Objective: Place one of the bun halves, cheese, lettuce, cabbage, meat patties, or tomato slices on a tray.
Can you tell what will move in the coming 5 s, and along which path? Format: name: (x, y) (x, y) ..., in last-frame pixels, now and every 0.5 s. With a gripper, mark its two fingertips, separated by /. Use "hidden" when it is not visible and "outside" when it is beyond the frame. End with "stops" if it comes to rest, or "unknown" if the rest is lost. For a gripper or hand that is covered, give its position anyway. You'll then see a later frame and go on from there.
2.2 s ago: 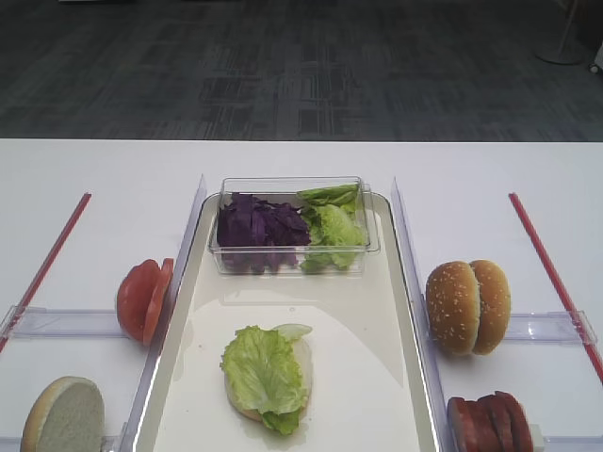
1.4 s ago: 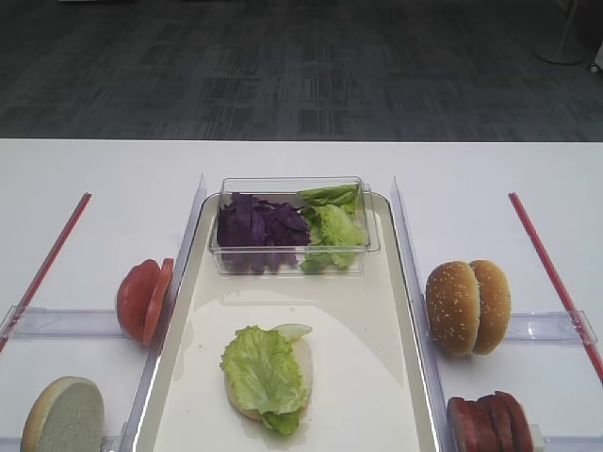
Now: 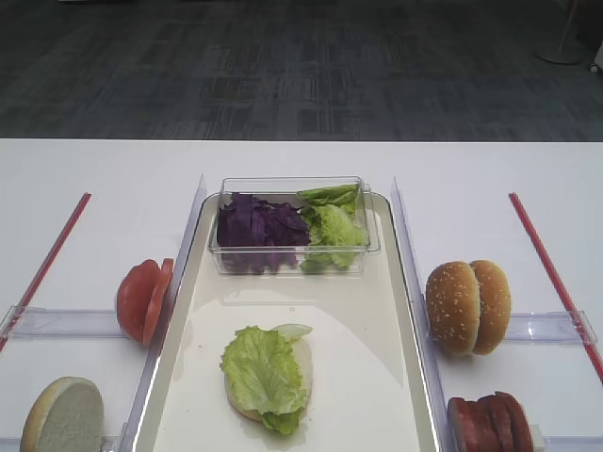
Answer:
robot's left gripper: outside outside (32, 212)/(87, 225) (108, 227)/(148, 231) (130, 247)/(166, 251) (145, 262)/(178, 268) (149, 284)/(179, 290) (153, 292)/(180, 298) (154, 302)/(177, 307) (154, 303)/(169, 307) (156, 305)/(163, 306)

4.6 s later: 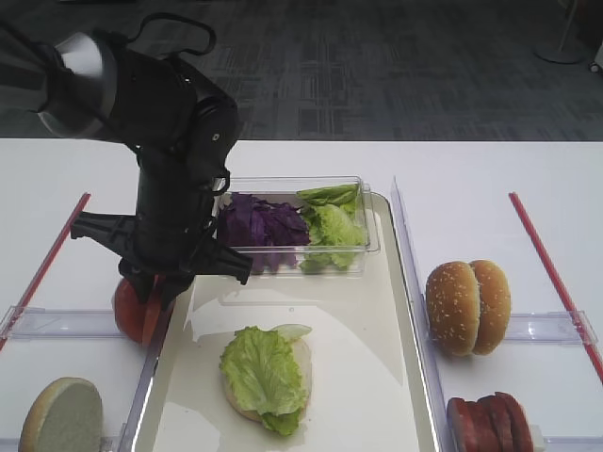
tomato slice: (155, 301) (152, 301) (158, 299) (172, 295) (184, 298) (203, 318) (241, 338) (257, 355) (257, 357) (257, 340) (257, 337)
robot's left gripper: (154, 304)/(168, 307) (156, 304)/(163, 306) (156, 300)/(162, 301) (183, 272)/(189, 273) (184, 294)/(191, 296) (203, 317)/(210, 317) (244, 336)/(249, 334) (256, 356)/(260, 353) (257, 356)/(261, 353) (257, 339)/(260, 335) (257, 338)/(260, 335)

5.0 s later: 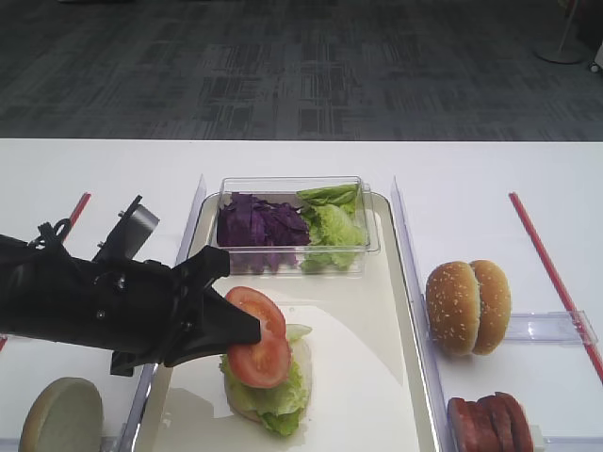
tomato slice: (257, 337) (257, 337) (261, 347) (264, 357) (259, 366) (265, 360) (268, 364) (270, 369) stops
robot's left gripper: (257, 338)/(260, 335) (257, 337)/(260, 333) (260, 343)/(263, 340) (265, 363)/(268, 360) (257, 368)/(276, 355) (266, 360)/(289, 342) (267, 362)/(292, 344) (262, 362)/(288, 346) (245, 370)/(275, 356) (235, 360)/(268, 348) (178, 350)/(216, 347)

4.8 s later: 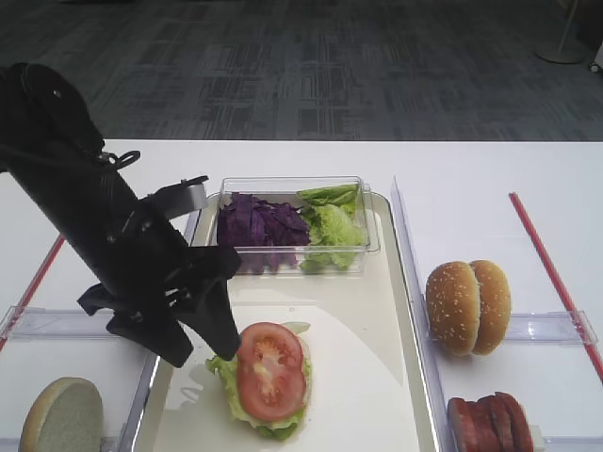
robot's left gripper: (196, 364)/(233, 357) (153, 289)/(191, 290) (89, 231)/(125, 241) (27, 198)/(67, 208) outside outside outside outside outside outside outside

